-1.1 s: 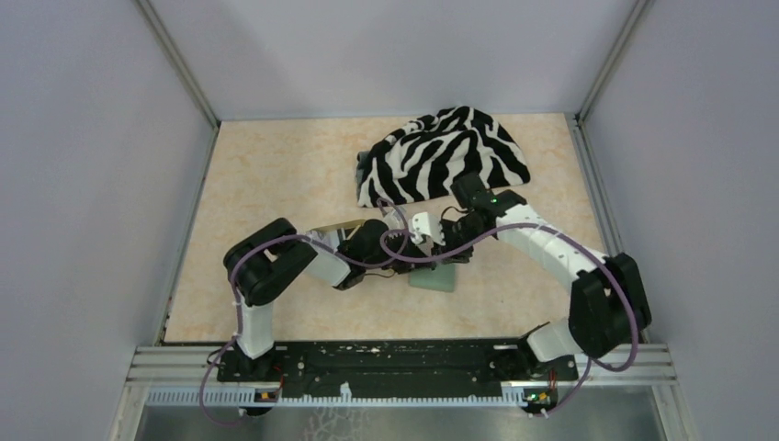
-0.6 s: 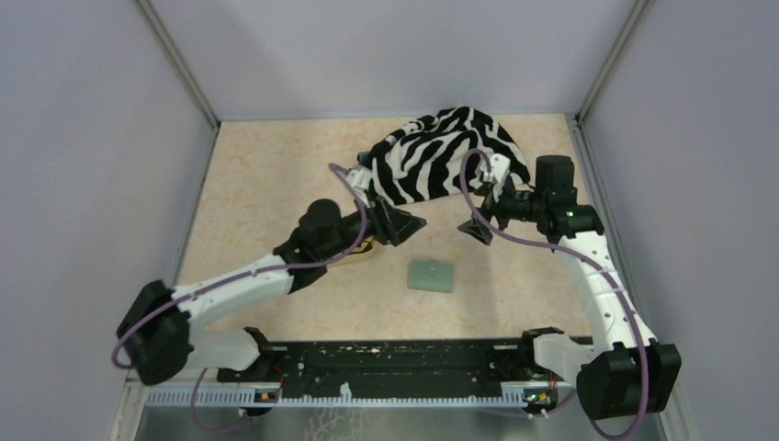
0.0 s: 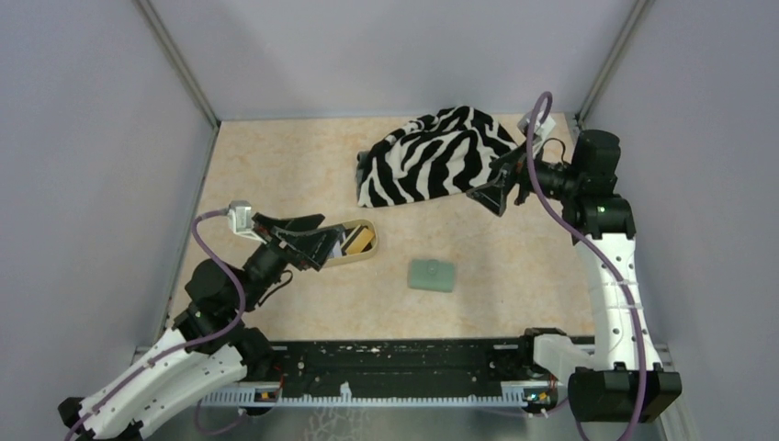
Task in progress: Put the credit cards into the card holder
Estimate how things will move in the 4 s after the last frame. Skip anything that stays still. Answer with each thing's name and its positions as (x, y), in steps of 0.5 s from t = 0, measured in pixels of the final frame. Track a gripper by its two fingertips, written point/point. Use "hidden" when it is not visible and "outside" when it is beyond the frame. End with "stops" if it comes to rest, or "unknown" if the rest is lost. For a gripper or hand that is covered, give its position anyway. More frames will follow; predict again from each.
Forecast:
robot's left gripper: (324, 216)/(342, 225) (322, 226)/(345, 235) (332, 231)/(352, 243) (333, 233)/(353, 245) (332, 237)/(353, 248) stops
robot's right gripper: (468, 190)/(489, 164) (470, 176)/(492, 155) (471, 167)/(496, 153) stops

